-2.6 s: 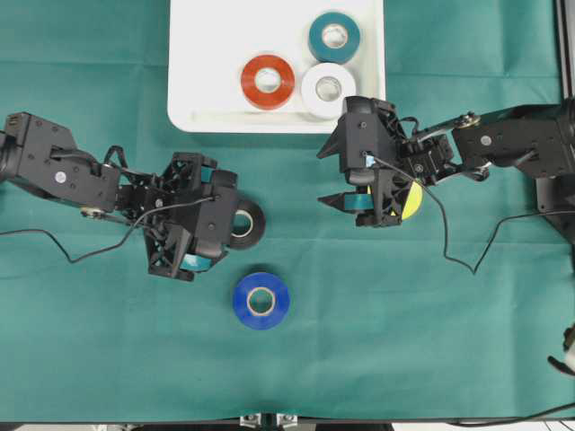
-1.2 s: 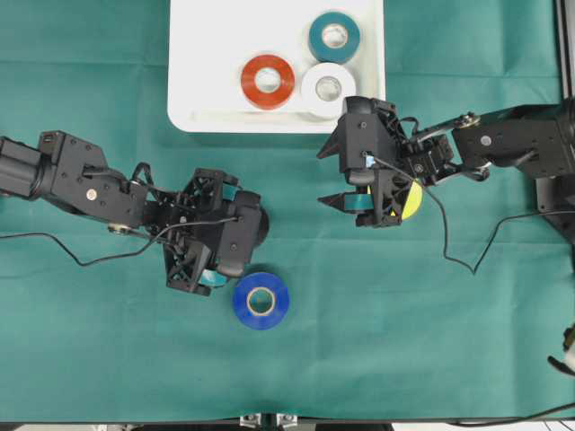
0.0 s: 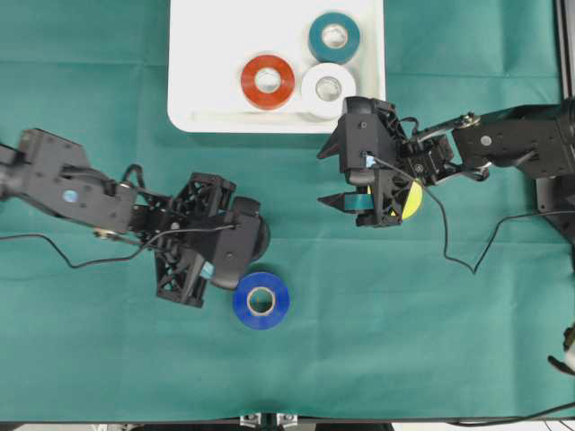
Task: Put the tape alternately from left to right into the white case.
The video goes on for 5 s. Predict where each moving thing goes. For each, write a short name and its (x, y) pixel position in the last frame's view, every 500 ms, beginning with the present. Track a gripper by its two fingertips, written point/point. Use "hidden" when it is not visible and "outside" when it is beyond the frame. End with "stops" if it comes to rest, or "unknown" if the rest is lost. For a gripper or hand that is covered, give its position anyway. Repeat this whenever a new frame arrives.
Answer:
black tape roll: (245, 236) (236, 228) (238, 160) (250, 96) (264, 56) (279, 17) (281, 26) stops
robot's left gripper: (243, 253)/(241, 257) (227, 255)/(225, 259) (238, 180)/(238, 185) (260, 86)/(260, 91) (273, 42)/(274, 46) (287, 30)/(288, 34) (281, 22)/(283, 31) (271, 7)/(279, 55) (258, 37)/(263, 86) (253, 77)/(252, 127) (247, 127)/(239, 176)

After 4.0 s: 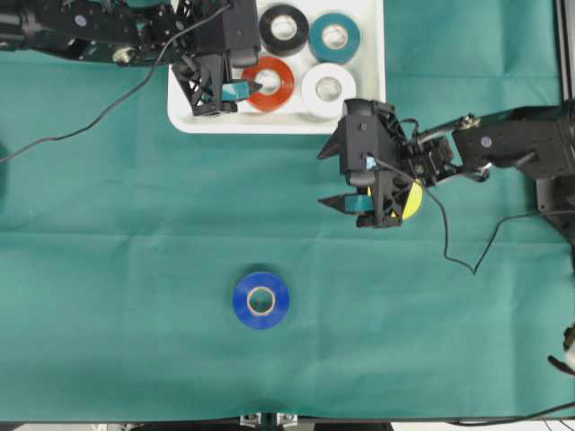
robot's left gripper: (258, 38)/(263, 87) (253, 78)/(252, 128) (247, 129)/(239, 178) (242, 165)/(232, 214) stops
robot's right gripper: (321, 204)/(324, 155) (321, 204)/(324, 155) (321, 205)/(324, 155) (321, 204)/(324, 155) (322, 206)/(324, 157) (347, 251)/(342, 199) (378, 251)/(379, 201) (385, 241)/(388, 193) (391, 234)/(399, 187) (391, 224)/(396, 196) (389, 218)/(392, 203)

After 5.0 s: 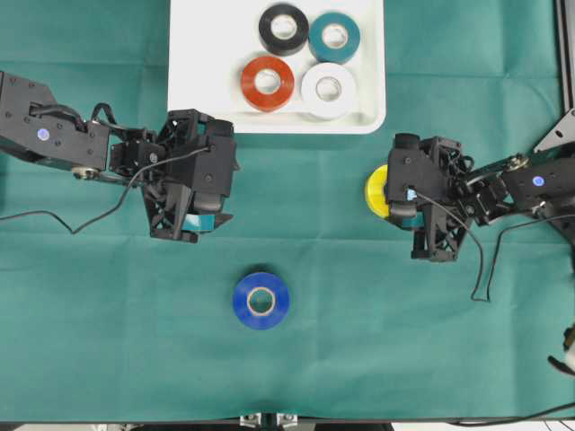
yellow tape roll: (392, 191) (375, 182) (358, 172) (341, 149) (323, 122) (302, 100) (267, 94) (238, 87) (231, 87) (227, 86) (225, 86)
robot's left gripper: (239, 169)/(231, 217) (239, 169)/(231, 217) (239, 169)/(231, 218) (239, 175)/(230, 224) (234, 175)/(225, 224) (216, 174)/(207, 222) (196, 172)/(186, 220) stops
robot's right gripper: (390, 219)/(392, 203) (383, 216)/(385, 200) (363, 208)/(364, 191) (346, 180)/(348, 163) (324, 150)/(326, 133) (302, 131)/(305, 114) (266, 125)/(269, 108) (234, 122)/(235, 105) (227, 113)/(229, 97) (226, 114)/(228, 98) (228, 127)/(236, 77)

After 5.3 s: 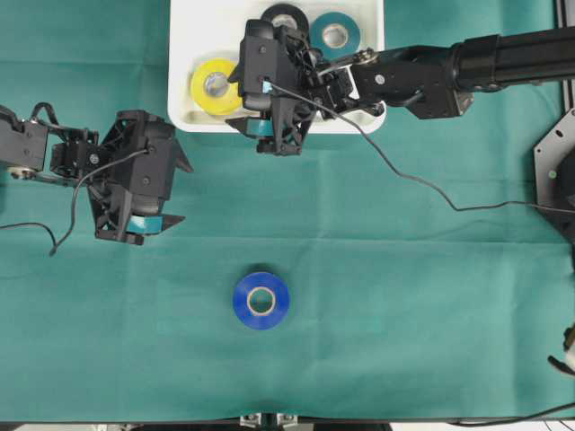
robot's left gripper: (191, 171)/(182, 219) (191, 171)/(182, 219) (192, 170)/(183, 219) (193, 170)/(184, 219) (199, 181)/(190, 229) (214, 213)/(211, 262) (230, 232)/(231, 279) (249, 248)/(252, 295) stops
robot's right gripper: (227, 126)/(235, 78) (248, 155)/(251, 104) (278, 193)/(276, 141) (310, 217)/(304, 165) (314, 218)/(308, 166) (320, 219)/(314, 167) (322, 219)/(317, 167) (329, 219)/(323, 168) stops

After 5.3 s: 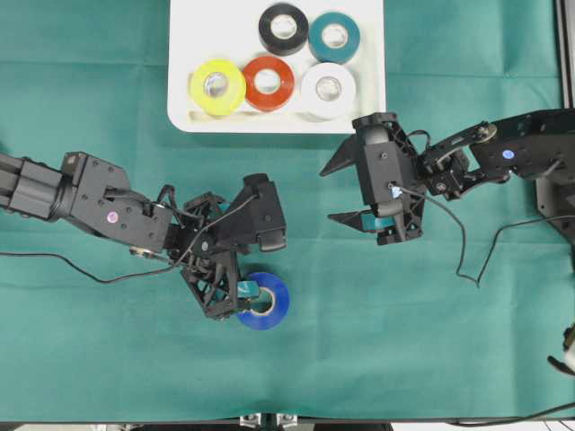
blue tape roll: (261, 301) (261, 295) (261, 290) (259, 286) (253, 286) (244, 285) (233, 270) (228, 199) (223, 129) (224, 50) (228, 24)
robot's left gripper: (244, 245)/(254, 289) (250, 246)/(261, 290) (252, 247)/(263, 290) (257, 264)/(258, 268) (257, 264)/(258, 268) (244, 264)/(245, 269) (230, 259)/(231, 264) (200, 196)/(202, 200) (211, 124)/(212, 128) (218, 30)/(221, 34) outside/(225, 3)

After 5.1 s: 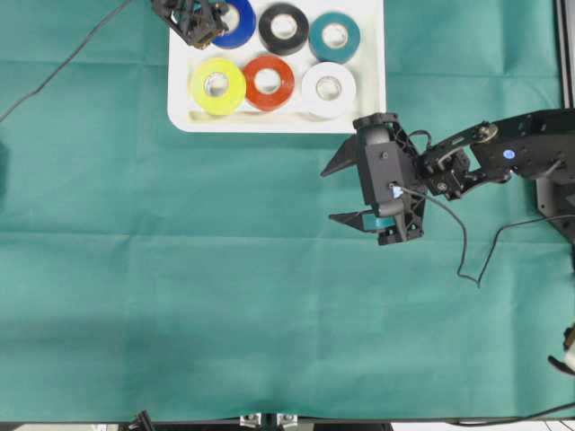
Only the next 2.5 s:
robot's left gripper: (223, 0)/(226, 4) outside/(229, 12) outside/(225, 38) (206, 55)/(215, 102) (222, 132)/(218, 182) (210, 161)/(203, 210)

